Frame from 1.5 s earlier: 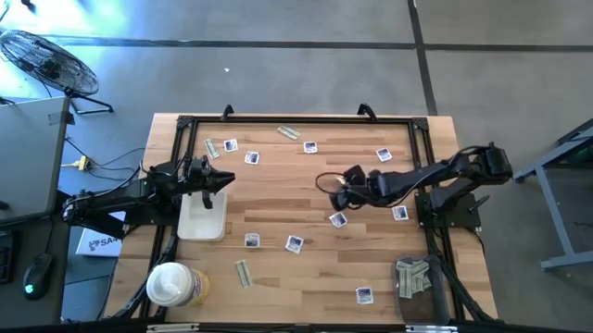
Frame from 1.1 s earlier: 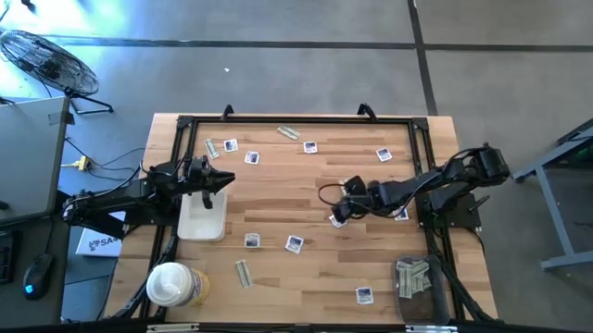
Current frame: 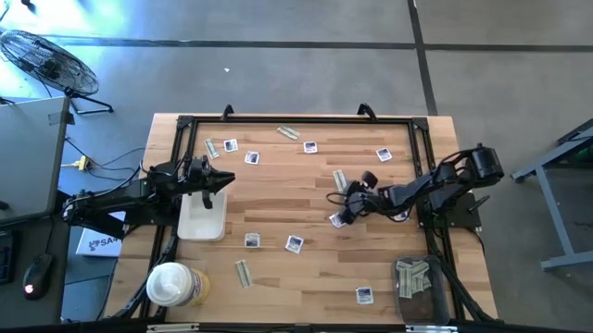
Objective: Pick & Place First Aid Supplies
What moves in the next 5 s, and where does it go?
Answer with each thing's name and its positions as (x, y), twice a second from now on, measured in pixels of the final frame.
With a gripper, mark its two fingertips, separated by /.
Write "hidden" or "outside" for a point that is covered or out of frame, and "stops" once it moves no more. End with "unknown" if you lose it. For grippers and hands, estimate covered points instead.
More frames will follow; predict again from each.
long wrapped bandage: (341, 182) (339, 182) (337, 181) (347, 197) (360, 218) hidden (406, 271) (412, 276) stops
robot's right gripper: (341, 196)/(345, 190) (338, 193)/(341, 188) (340, 192)/(342, 190) (340, 201)/(340, 201) (374, 231)/(374, 231) (419, 278)/(419, 278) (419, 281)/(420, 281) (391, 284)/(396, 280) (335, 241)/(336, 237) (334, 227)/(336, 222) (335, 228)/(336, 224)

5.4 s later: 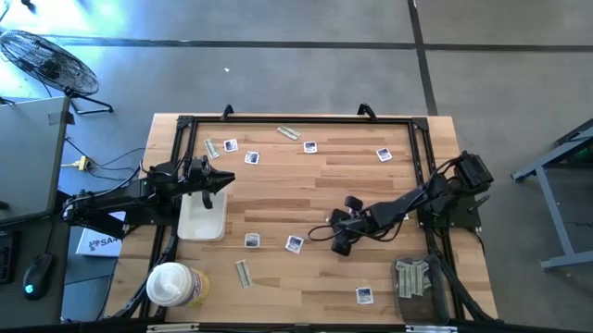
square alcohol wipe packet: (335, 219) (313, 218) (284, 219) (280, 220) (279, 221) (281, 220) (279, 213) (276, 204) (274, 200) (272, 198) hidden
robot's left gripper: (234, 175)/(234, 178) (234, 175)/(234, 178) (234, 174)/(234, 177) (237, 191)/(236, 194) (261, 200)/(259, 207) (289, 206)/(283, 222) (285, 218)/(284, 220) (276, 208)/(276, 208) (278, 194)/(278, 194) (276, 206)/(276, 206) (257, 184)/(257, 184)
robot's right gripper: (336, 225)/(336, 224) (314, 224)/(314, 224) (288, 226)/(288, 226) (282, 225)/(282, 225) (283, 226)/(283, 226) (288, 227)/(288, 227) (286, 212)/(286, 211) (282, 201)/(281, 195) (275, 201)/(275, 192) (275, 193)/(277, 185) (276, 205)/(278, 197)

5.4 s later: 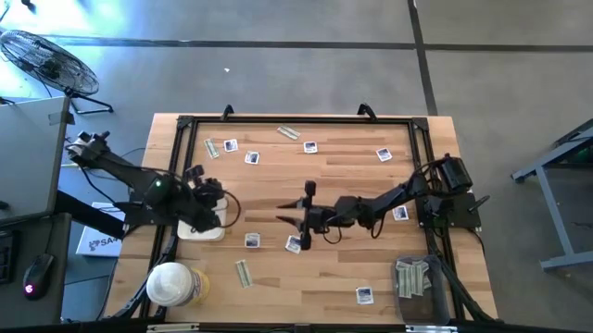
robot's left gripper: (222, 193)/(222, 193) (205, 200)/(205, 200) (207, 199)/(207, 199) (206, 197)/(209, 202) (211, 199)/(218, 209) (215, 202)/(221, 213) (214, 205)/(219, 216) (227, 196)/(233, 208) (254, 190)/(260, 202) (264, 198)/(270, 210) (275, 211)/(278, 224)
robot's right gripper: (276, 216)/(277, 208) (276, 215)/(277, 207) (277, 217)/(277, 209) (277, 209)/(279, 200) (295, 228)/(296, 220) (304, 247)/(304, 236) (290, 242)/(289, 233) (291, 240)/(291, 233) (291, 237)/(290, 233) (287, 232)/(287, 231) (285, 226)/(285, 226)

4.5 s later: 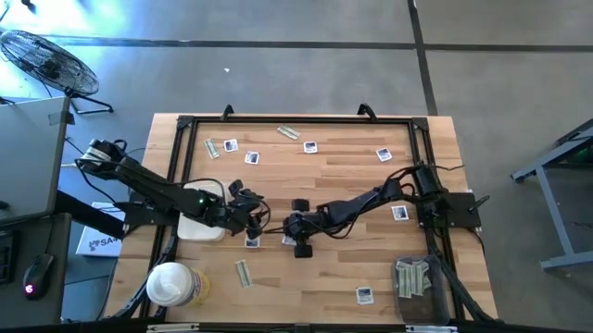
square alcohol wipe packet: (290, 239) hidden hidden hidden hidden hidden hidden (284, 223) stops
robot's left gripper: (264, 198)/(270, 210) (275, 211)/(278, 224) (281, 220)/(281, 234) (282, 221)/(283, 232) (280, 222)/(281, 223) (281, 222)/(281, 222) (280, 222)/(280, 222) (278, 222)/(278, 222) (280, 229)/(280, 231) (284, 230)/(284, 236) (285, 230)/(285, 230)
robot's right gripper: (287, 232)/(287, 231) (285, 226)/(285, 226) (284, 223)/(284, 222) (280, 223)/(280, 223) (285, 212)/(285, 210) (284, 216)/(286, 212) (295, 224)/(295, 219) (292, 228)/(294, 217) (291, 233)/(292, 222) stops

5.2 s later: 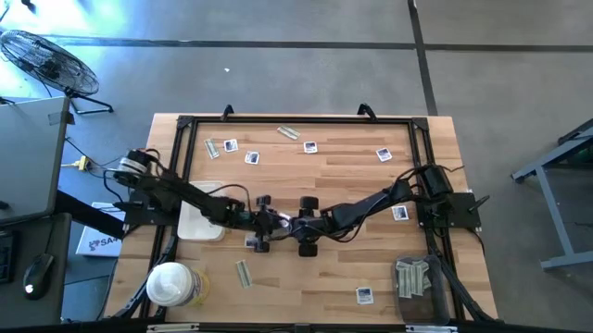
robot's left gripper: (282, 226)/(282, 226) (244, 207)/(244, 207) (214, 202)/(214, 202) (214, 200)/(217, 203) (253, 218)/(255, 226) (258, 223)/(259, 230) (257, 229)/(257, 236) (261, 230)/(261, 237) (261, 231)/(261, 231) (254, 214)/(254, 214) (219, 186)/(219, 186)

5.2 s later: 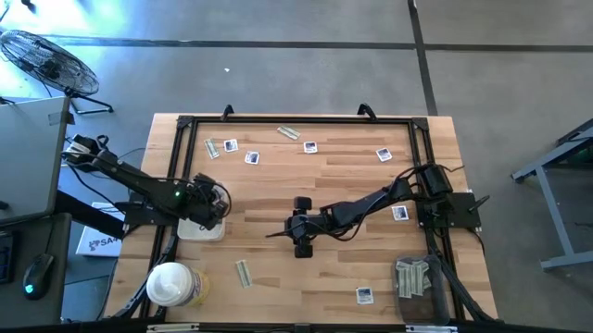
square alcohol wipe packet: (364, 295) (364, 295) (364, 295) (364, 295) (364, 295) (363, 296) (358, 300) hidden hidden (308, 221) (307, 220)
robot's left gripper: (215, 192)/(215, 192) (215, 191)/(217, 192) (226, 188)/(230, 193) (247, 185)/(250, 191) (247, 182)/(249, 188) (247, 182)/(249, 188) (247, 182)/(249, 188) (248, 188)/(251, 194) (265, 203)/(267, 209) (280, 214)/(281, 220) (284, 212)/(285, 218)
robot's right gripper: (287, 235)/(287, 224) (287, 237)/(287, 226) (294, 252)/(294, 240) (335, 289)/(339, 279) (363, 300)/(371, 293) (358, 300)/(366, 294) (344, 292)/(351, 285) (319, 260)/(324, 251) (309, 229)/(312, 219) (313, 222)/(316, 212) (310, 222)/(313, 211)

